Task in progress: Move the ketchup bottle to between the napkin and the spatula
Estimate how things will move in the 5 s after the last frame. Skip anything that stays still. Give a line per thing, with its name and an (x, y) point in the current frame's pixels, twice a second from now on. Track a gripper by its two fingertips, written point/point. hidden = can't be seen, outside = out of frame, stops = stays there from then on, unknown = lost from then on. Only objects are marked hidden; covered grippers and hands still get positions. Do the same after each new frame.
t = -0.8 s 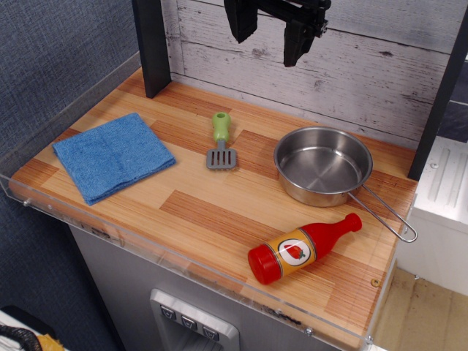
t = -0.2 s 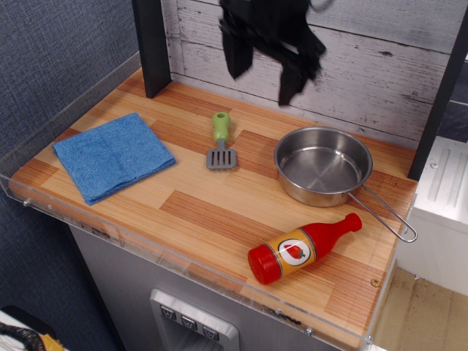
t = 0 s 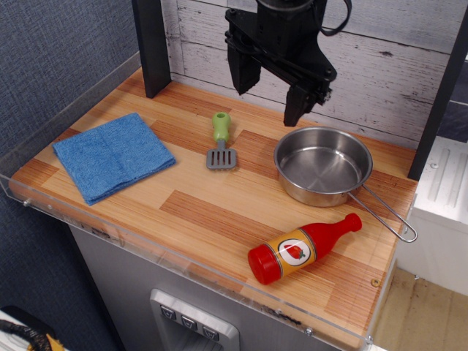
red ketchup bottle: (301, 249) (301, 249) (301, 249) (301, 249) (296, 243) (293, 241) (291, 245) (279, 200) (266, 125) (246, 62) (205, 66)
black robot gripper: (241, 94)/(290, 126) (242, 136)/(291, 176) (247, 184)/(295, 231) (255, 216)/(301, 264) (257, 229)/(300, 275) (260, 239)/(298, 280) (258, 245)/(293, 283) (246, 203)/(282, 240) (233, 132)/(272, 165) (214, 74)/(253, 102) (177, 76)/(214, 98)

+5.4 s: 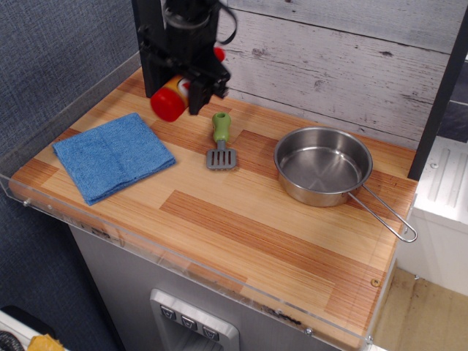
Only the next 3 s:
red ketchup bottle: (185, 86) (178, 111) (181, 117) (183, 119) (185, 121) stops
black robot gripper: (159, 94)/(194, 114) (153, 115)/(185, 135) (153, 122)/(187, 143) (156, 126)/(193, 145) (160, 113)/(200, 131) (165, 75)/(210, 94) (170, 38)/(219, 57)

